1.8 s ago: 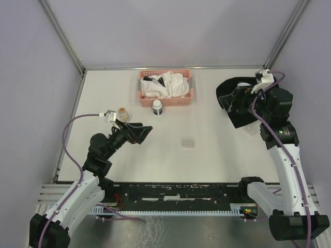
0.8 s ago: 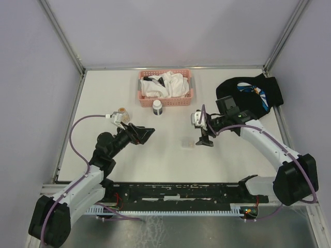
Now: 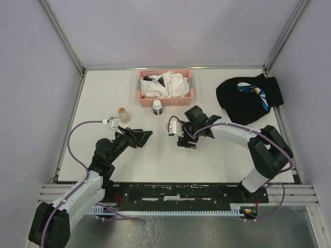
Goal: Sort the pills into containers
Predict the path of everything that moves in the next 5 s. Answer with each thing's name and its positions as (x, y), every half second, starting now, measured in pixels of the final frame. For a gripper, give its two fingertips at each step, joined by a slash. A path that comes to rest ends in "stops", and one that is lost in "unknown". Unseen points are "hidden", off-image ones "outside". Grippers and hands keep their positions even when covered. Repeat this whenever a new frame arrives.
robot's left gripper: (142, 129)/(151, 131) (141, 131)/(150, 132) (141, 130)/(150, 132) (142, 131)/(151, 133) (152, 133)/(159, 136) (172, 132)/(180, 130) (177, 133)/(186, 130) (183, 130)/(186, 128) (181, 130)/(185, 129) (179, 131)/(182, 130) (177, 132)/(180, 131)
robot's right gripper: (185, 147)/(185, 133) (184, 147)/(184, 136) (183, 146)/(183, 137) (183, 144)/(183, 137) (179, 129)/(183, 123) (179, 122)/(184, 119) (179, 122)/(184, 120) (179, 122)/(184, 120) (179, 122)/(184, 120) (179, 122)/(183, 121) (184, 119)/(191, 117)

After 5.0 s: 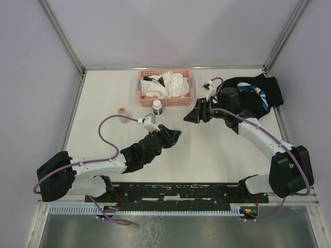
clear plastic pill box: (177, 130) (177, 128) (178, 128) (179, 128) (178, 127) (176, 126) (176, 126) (177, 129) (182, 135) (191, 144) (193, 150)
robot's left gripper: (177, 132)/(180, 131) (176, 132)/(180, 131) (179, 133)/(182, 132) (176, 134)/(179, 134) (176, 132)/(179, 132) (176, 131)/(178, 130) (176, 131)/(178, 130) (172, 134)/(180, 131) (162, 137)/(170, 136) (152, 140)/(161, 141) (148, 143)/(157, 144)
robot's right gripper: (184, 119)/(191, 117) (186, 122)/(191, 120) (187, 123)/(190, 122) (187, 118)/(192, 116) (185, 118)/(188, 118) (183, 122)/(184, 121) (183, 122)/(183, 122) (183, 123)/(183, 123) (186, 123)/(187, 123) (193, 139)/(193, 139) (191, 144)/(191, 142)

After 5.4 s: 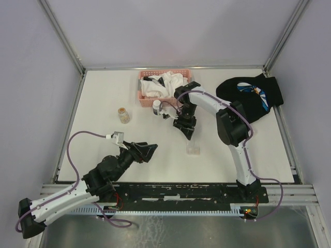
clear pill bottle with orange cap: (124, 115) (124, 115) hidden (124, 115) (124, 115) (124, 115) (126, 115) (150, 127) (175, 137) (185, 135) (188, 132)
robot's left gripper: (147, 142)/(156, 144) (134, 127)/(149, 126) (115, 111)/(132, 106) (114, 114)/(126, 110) (117, 114)/(127, 111) (118, 113)/(126, 110) (120, 112)/(126, 111) (139, 120)/(143, 119) (169, 136)/(172, 138) (176, 133)/(179, 133) (179, 131)/(182, 130)
robot's right gripper: (189, 139)/(190, 134) (192, 128)/(196, 116) (190, 132)/(193, 119) (190, 132)/(193, 119) (189, 132)/(193, 119) (189, 132)/(192, 120) (189, 132)/(192, 120) (191, 137)/(193, 121) (194, 143)/(193, 123) (188, 144)/(187, 125) (184, 143)/(184, 126)

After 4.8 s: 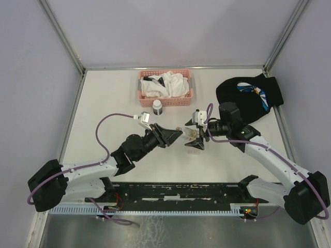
clear pill bottle with orange cap: (187, 133) (188, 132) (188, 132) (187, 135) (188, 139) (190, 143) (190, 144) (191, 143) (191, 138) (192, 133) (191, 131)
robot's left gripper: (178, 131)/(181, 131) (179, 130)/(183, 130) (180, 130)/(183, 130) (165, 127)/(171, 134) (171, 137)/(176, 155) (181, 136)/(184, 154) (184, 139)/(185, 150) (185, 139)/(186, 149) (182, 135)/(186, 141) (182, 134)/(187, 134) (171, 137)/(181, 144)
robot's right gripper: (185, 144)/(185, 125) (184, 142)/(184, 127) (184, 140)/(184, 129) (184, 144)/(183, 133) (188, 148)/(185, 137) (190, 151)/(186, 140) (190, 152)/(186, 141) (190, 153)/(187, 141) (189, 148)/(187, 137) (189, 143)/(189, 133) (189, 140)/(189, 130)

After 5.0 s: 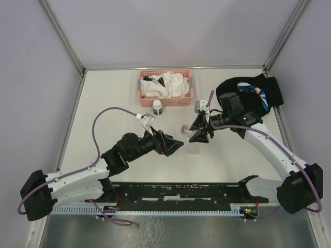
robot's left gripper: (173, 137)/(183, 142) (168, 131)/(177, 148) (179, 122)/(182, 142) (185, 125)/(185, 141) (186, 129)/(186, 141) (186, 129)/(186, 141) (186, 127)/(186, 139) (186, 128)/(186, 138) (186, 129)/(186, 139) (186, 131)/(186, 137) (185, 127)/(188, 128)

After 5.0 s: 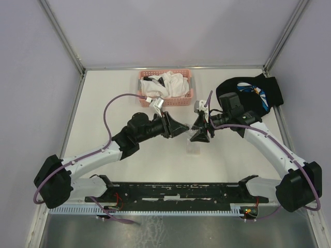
robot's left gripper: (185, 127)/(188, 128) (180, 131)/(190, 132) (167, 134)/(175, 150) (177, 119)/(182, 140) (185, 122)/(186, 138) (186, 126)/(187, 134) (187, 128)/(190, 133) (185, 129)/(192, 130) (178, 134)/(189, 141) (172, 132)/(178, 151) (186, 120)/(187, 139)

